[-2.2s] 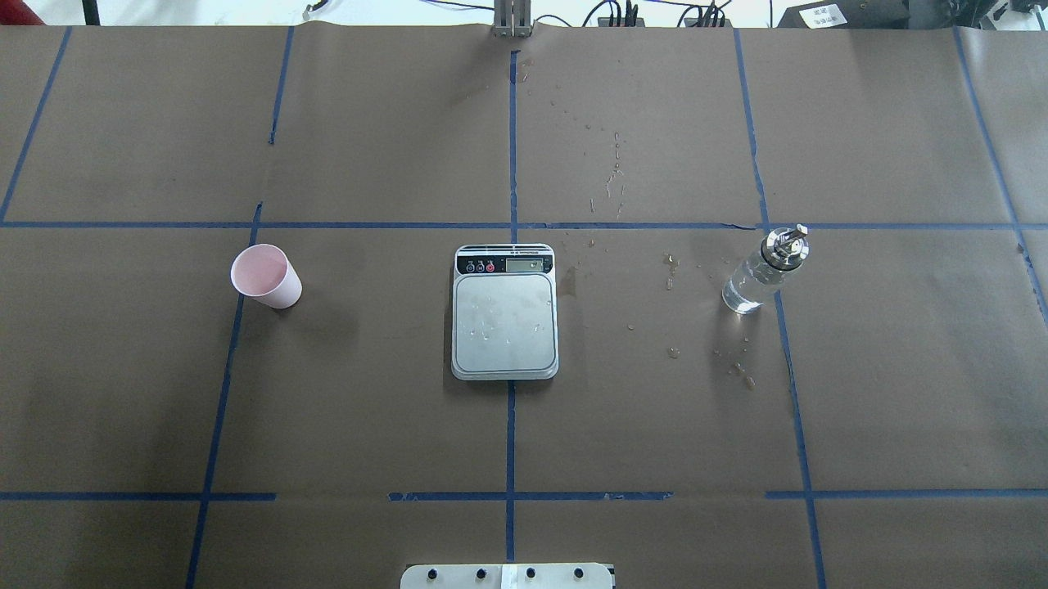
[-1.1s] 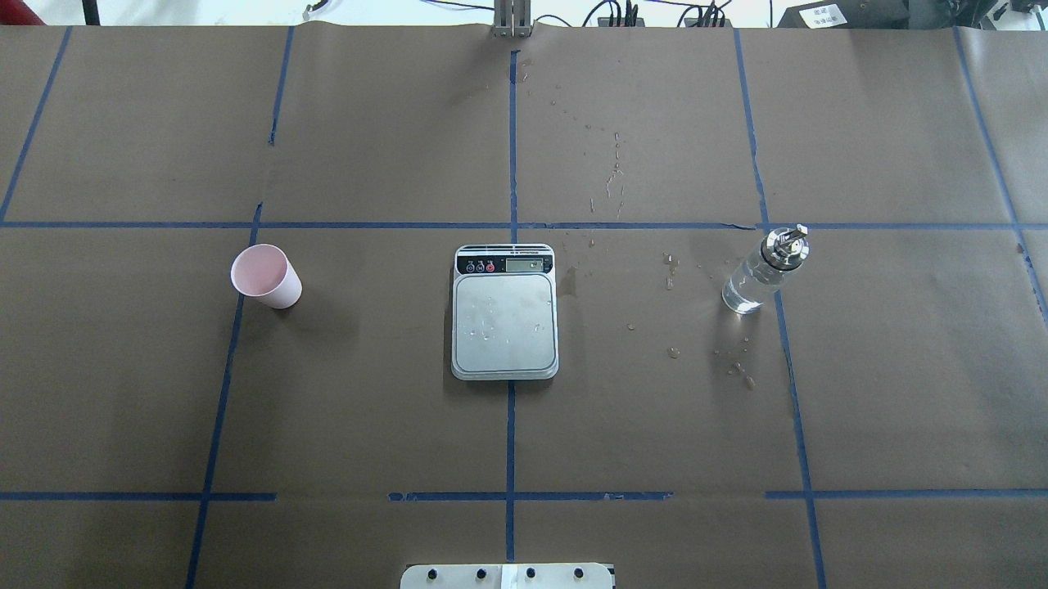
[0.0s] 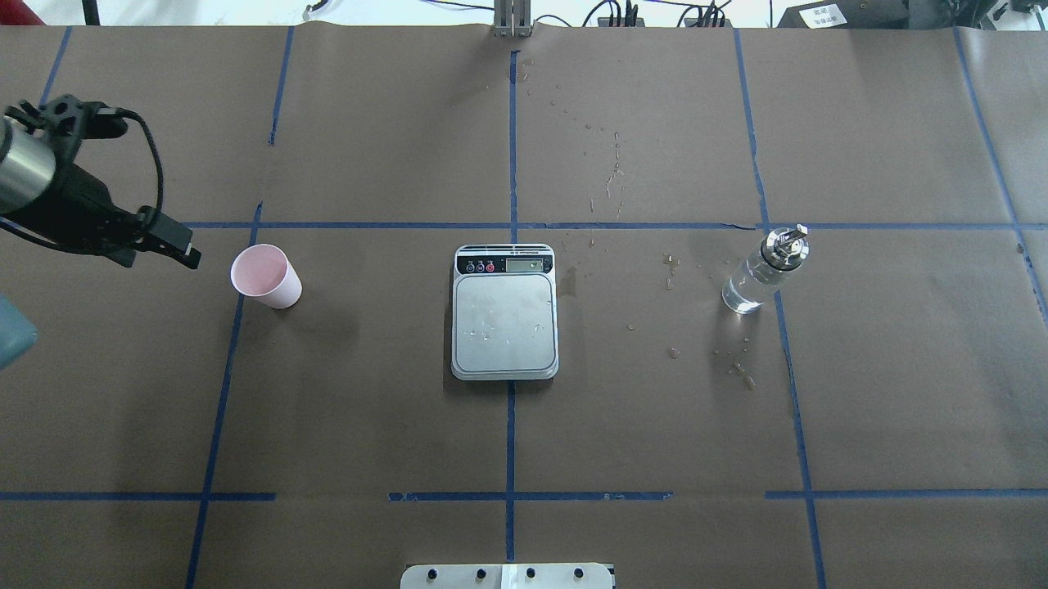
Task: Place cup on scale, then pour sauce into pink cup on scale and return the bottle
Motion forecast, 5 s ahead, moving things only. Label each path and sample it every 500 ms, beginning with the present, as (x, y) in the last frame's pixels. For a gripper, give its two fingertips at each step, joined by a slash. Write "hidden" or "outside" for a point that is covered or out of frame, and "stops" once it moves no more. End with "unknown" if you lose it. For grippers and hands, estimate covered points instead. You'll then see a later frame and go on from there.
pink cup: (267, 276) (267, 276) (267, 276) (266, 277) (300, 266) (403, 249) (473, 260) (495, 286) (500, 292) stops
robot's left gripper: (131, 260)/(191, 262) (191, 276)/(251, 278) (201, 279)/(253, 282) (219, 280)/(250, 282) (257, 272)/(259, 272) (381, 250)/(383, 250) (453, 271)/(455, 270) (466, 290)/(468, 290) (471, 298)/(475, 297) (463, 301)/(489, 297) (441, 273)/(484, 264)
robot's right gripper: outside outside outside outside outside outside outside outside outside outside (987, 219)/(1039, 219)

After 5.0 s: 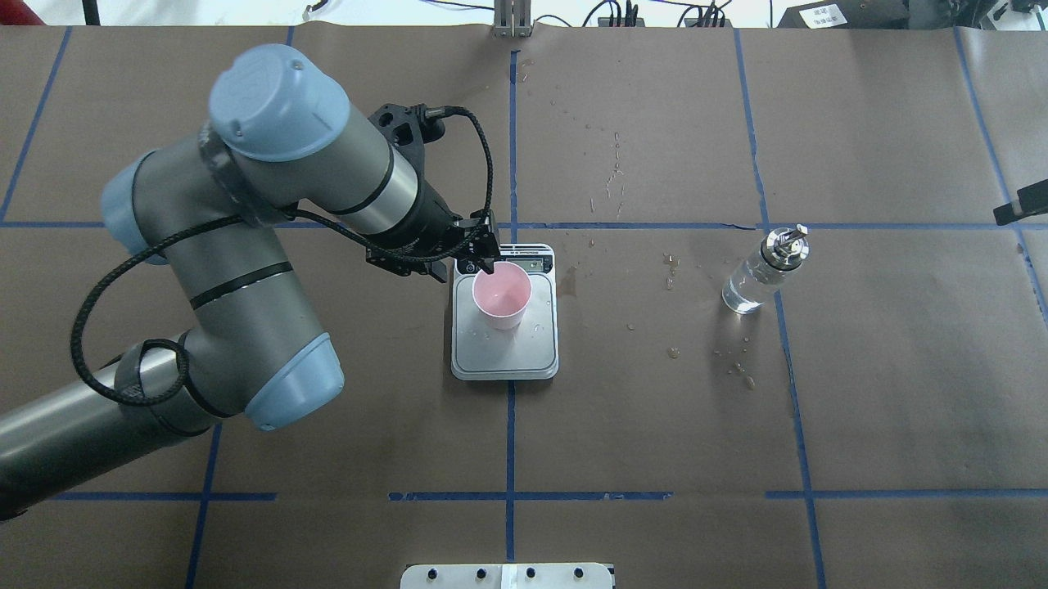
robot's left gripper: (444, 274)/(487, 266) (377, 256)/(418, 248) (347, 236)/(386, 227) (326, 218)/(365, 211) (232, 200)/(274, 202) (199, 197)/(241, 201) stops
robot's right gripper: (993, 220)/(1045, 220) (861, 217)/(910, 226) (796, 273)/(850, 274) (760, 352)/(824, 341) (743, 333)/(806, 330) (725, 321)/(788, 320) (713, 283)/(775, 285) (719, 264)/(781, 266) (726, 262)/(787, 265) (734, 259)/(795, 261) (739, 249)/(800, 251)

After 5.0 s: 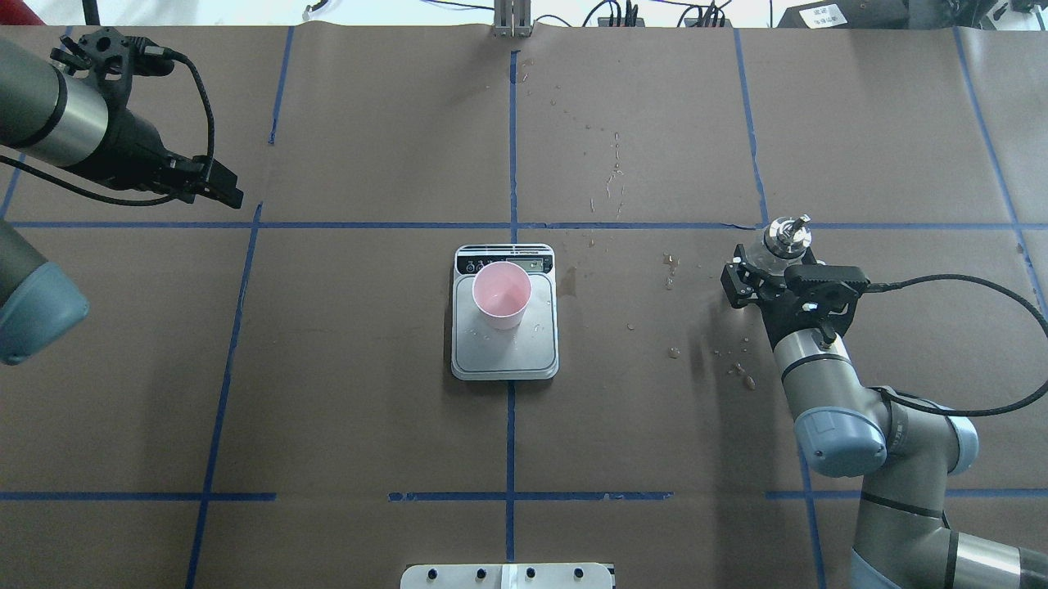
clear glass bottle with metal spout: (766, 263) (765, 257) (758, 244) (752, 236) (720, 236) (670, 237) (647, 243) (636, 244) (632, 238) (633, 230) (639, 229)
robot's right gripper: (739, 249)/(800, 252) (732, 245)/(790, 248) (729, 230)/(774, 226) (726, 225)/(772, 215) (693, 227)/(740, 211) (647, 234)/(686, 208) (638, 240)/(668, 211) (626, 231)/(646, 206) (627, 224)/(640, 201) (628, 215)/(638, 194) (635, 214)/(642, 195)

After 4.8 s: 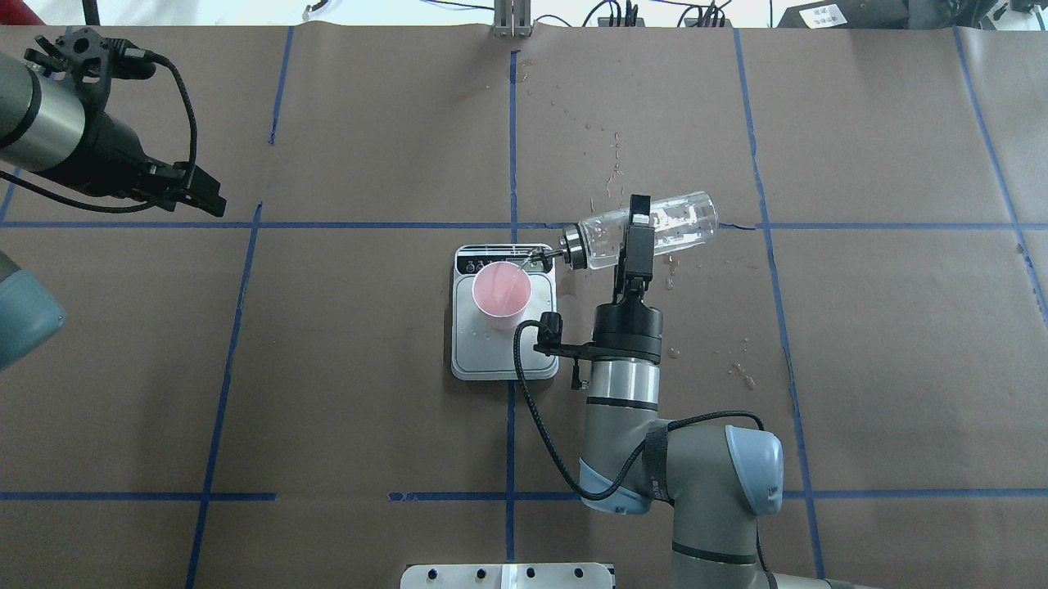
clear glass bottle with metal spout: (639, 229) (640, 229) (638, 228) (637, 237) (632, 259) (662, 277) (725, 292) (765, 300) (782, 298) (791, 294) (791, 291)
robot's right gripper: (634, 214)/(641, 195) (635, 214)/(642, 195) (634, 212)/(640, 193) (626, 216)/(645, 197) (614, 234)/(655, 219) (625, 250)/(675, 245) (688, 263)/(736, 261) (732, 283)/(777, 280) (754, 278)/(798, 275) (761, 270)/(804, 269) (769, 259)/(812, 258)

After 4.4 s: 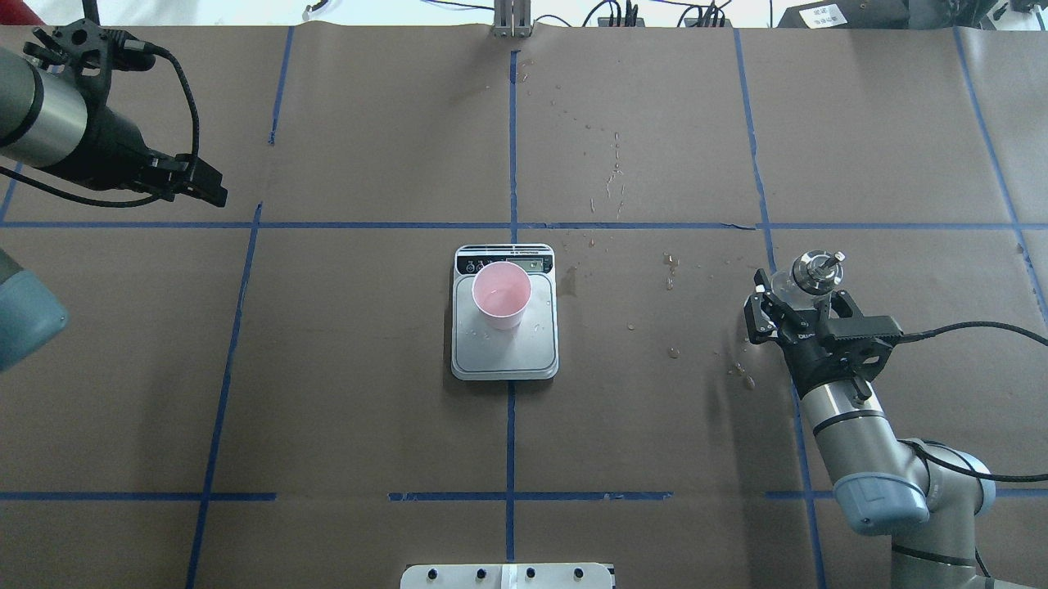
robot's right gripper: (760, 272)/(804, 270) (768, 260)/(811, 259) (767, 256)/(810, 256) (761, 259)/(803, 260) (754, 262)/(797, 263) (753, 267)/(796, 268) (743, 274)/(805, 276) (736, 290)/(798, 291) (742, 317)/(804, 316) (754, 348)/(816, 345) (847, 359)/(908, 354)

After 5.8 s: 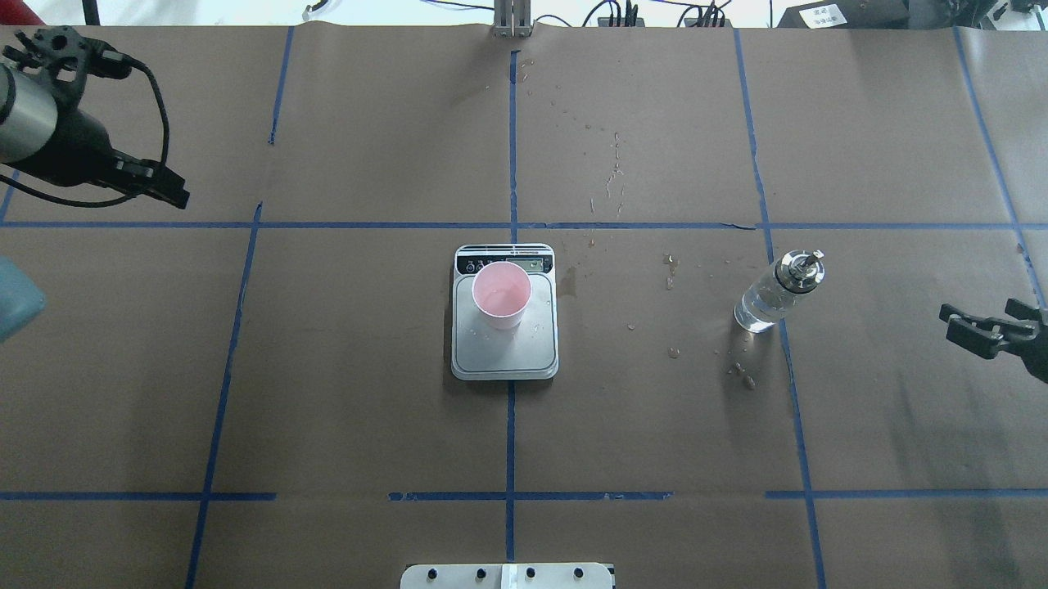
robot's left gripper: (139, 191)/(185, 202) outside/(2, 165) outside outside outside outside outside outside outside stops
robot's right gripper: (940, 314)/(1002, 309) (1021, 256)/outside outside outside outside outside outside outside outside outside outside

